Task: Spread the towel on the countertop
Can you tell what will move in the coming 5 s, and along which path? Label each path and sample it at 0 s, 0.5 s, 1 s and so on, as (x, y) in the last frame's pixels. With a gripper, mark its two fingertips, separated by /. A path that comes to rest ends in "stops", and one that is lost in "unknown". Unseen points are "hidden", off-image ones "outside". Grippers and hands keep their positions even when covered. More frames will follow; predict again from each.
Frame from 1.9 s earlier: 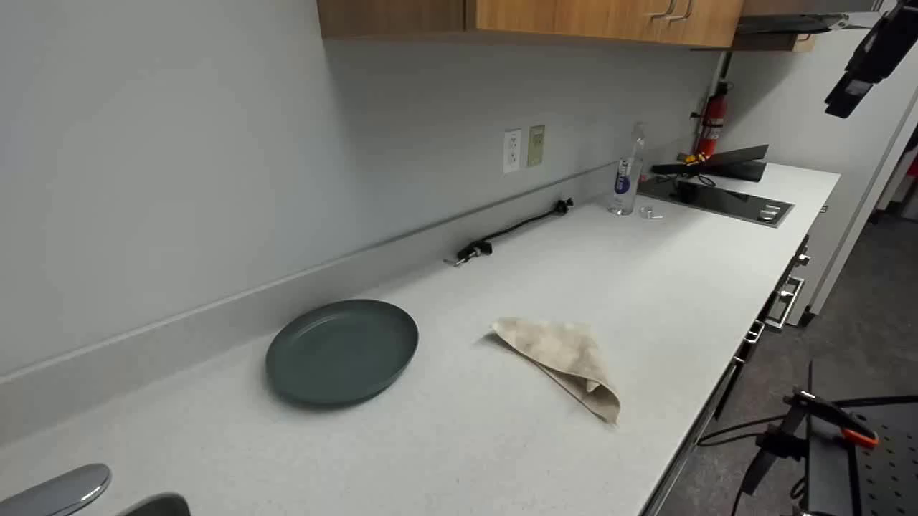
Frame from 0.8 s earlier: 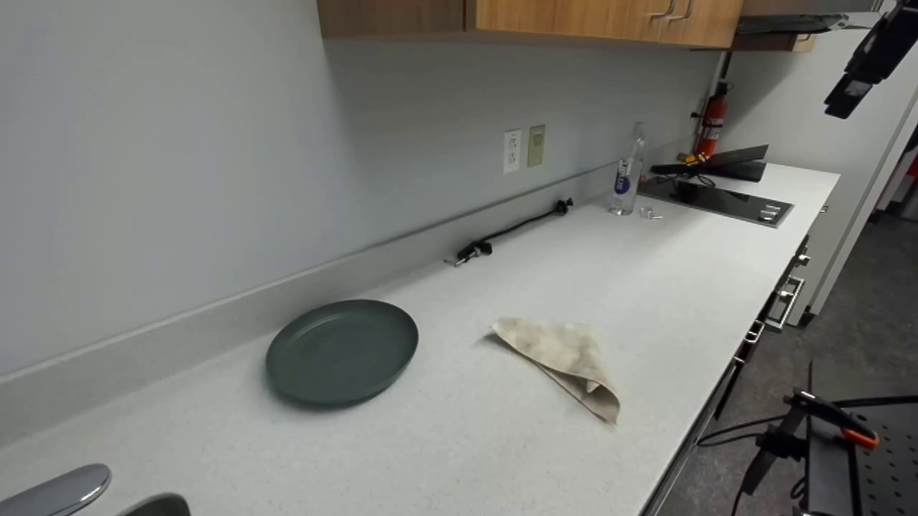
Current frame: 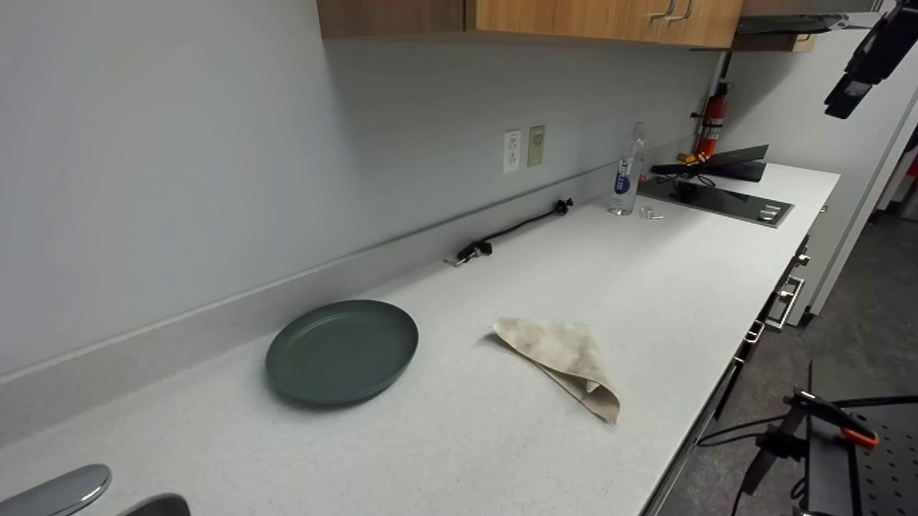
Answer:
gripper: (834, 104)/(835, 114) (834, 105)/(835, 115) (835, 109)/(836, 119) (835, 110)/(836, 120) (832, 112)/(837, 124) (831, 113)/(837, 125) (812, 109)/(819, 118) (707, 99)/(709, 107) (699, 100)/(700, 109) (671, 170)/(668, 189) (647, 240)/(641, 267)

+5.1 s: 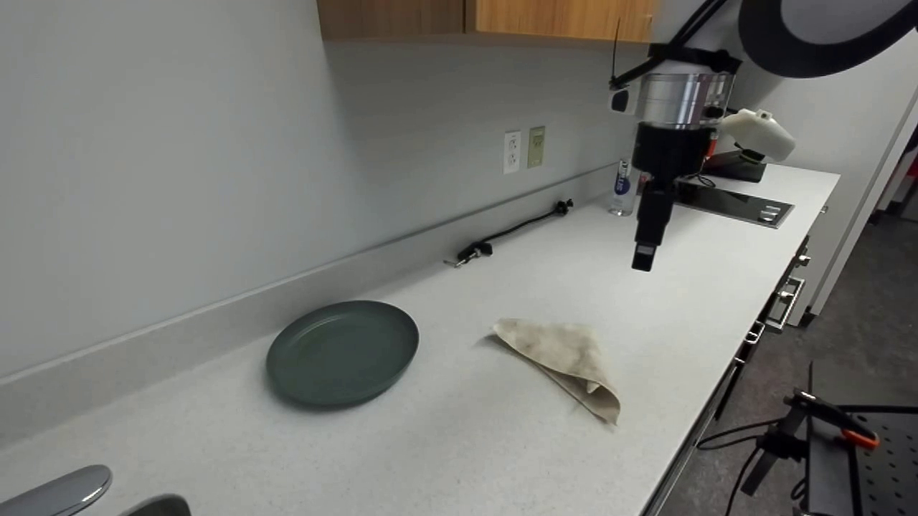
gripper: (647, 239)/(641, 265) (646, 248)/(640, 275) (616, 299)/(605, 328) (605, 330)/(591, 362) (598, 351)/(586, 386) (583, 350)/(574, 386) (584, 343)/(575, 379) (584, 341)/(576, 377) (585, 345)/(580, 380) (582, 358)/(580, 373) (572, 358)/(571, 359)

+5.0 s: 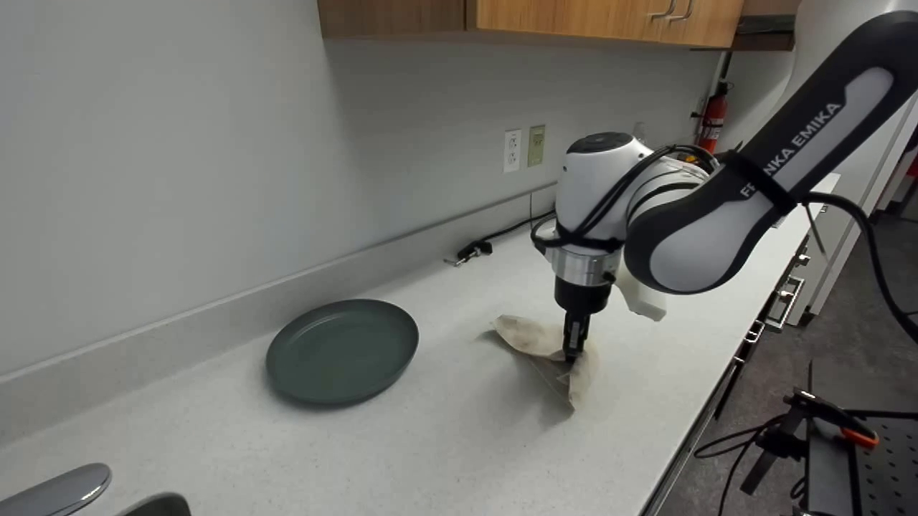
beige towel: (556, 355) (549, 356) (548, 353) (548, 330) (539, 358) (549, 361) (579, 350) (599, 354) (607, 361) stops
gripper: (572, 358)/(571, 359) (557, 314)/(557, 315) (559, 250)/(559, 251) (559, 244)/(560, 245) (549, 265)/(549, 266) (562, 275)/(562, 275) (605, 288)/(605, 289) (629, 293)/(628, 301) (631, 284)/(626, 314) (612, 312)/(600, 348) (595, 335)/(577, 369)

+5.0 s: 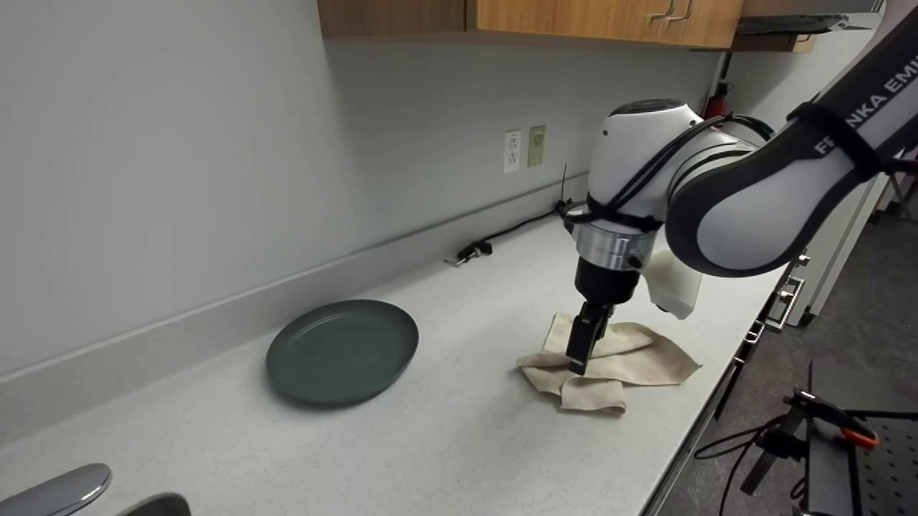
beige towel: (607, 361) (607, 361) (607, 361) (607, 361) (606, 361) (603, 361) (596, 355) (589, 350) (583, 345) stops
gripper: (595, 335)/(577, 369) (578, 324)/(559, 353) (578, 319)/(570, 330) (576, 341)/(576, 341) (566, 336)/(566, 336) (562, 338)/(562, 338) (556, 326)/(556, 326) (550, 313)/(550, 313) (549, 304)/(549, 304) (544, 303)/(543, 304) (540, 295)/(539, 295)

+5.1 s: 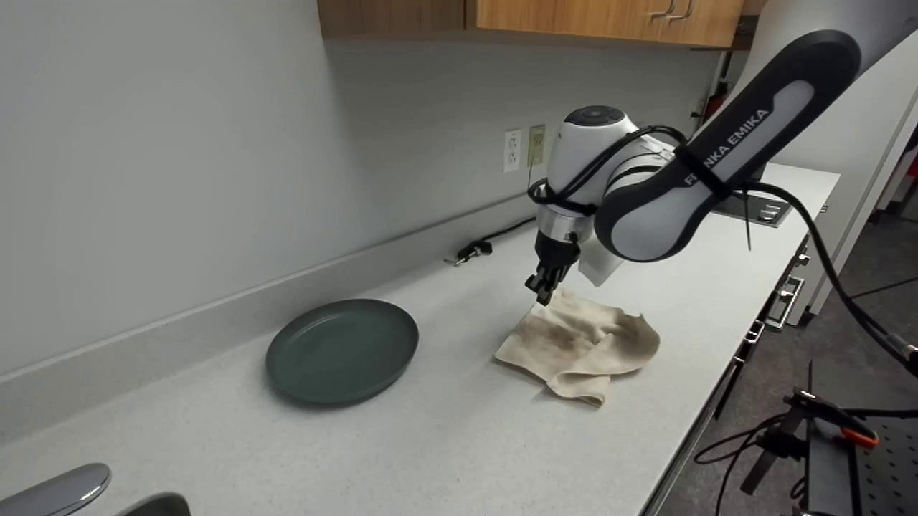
beige towel: (578, 344) (578, 344) (578, 344) (578, 344) (578, 344) (578, 344) (578, 344) (578, 344) (580, 344) (584, 345) (595, 351)
gripper: (542, 301)/(542, 302) (555, 339)/(554, 340) (566, 343)/(556, 364) (573, 352)/(571, 386) (583, 345)/(585, 378) (574, 348)/(575, 382) (566, 361)/(566, 381) (563, 371)/(563, 371) (562, 353)/(562, 353) (616, 356)/(616, 356) (669, 373)/(670, 375)

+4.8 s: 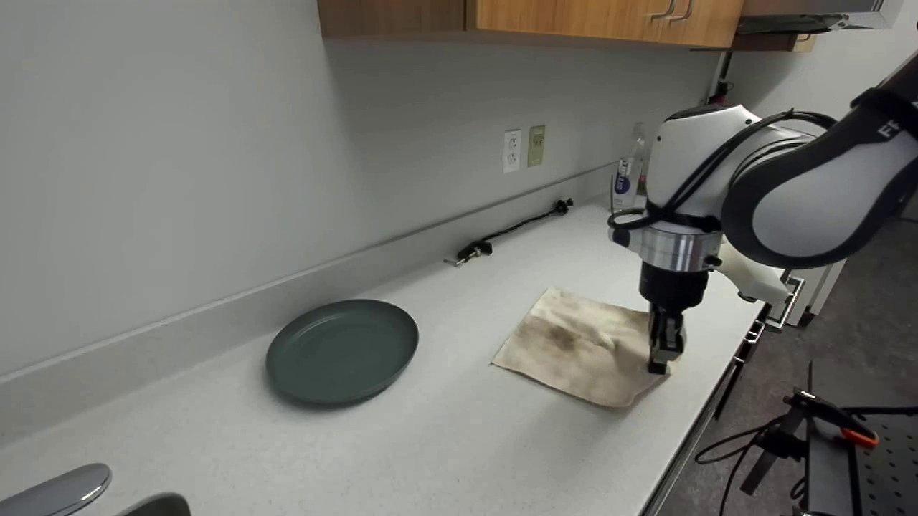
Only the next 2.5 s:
beige towel: (590, 347) (604, 358) stops
gripper: (654, 369)/(654, 369) (677, 370)/(680, 380) (672, 346)/(678, 378) (656, 295)/(658, 329) (657, 236)/(653, 265) (668, 214)/(661, 240)

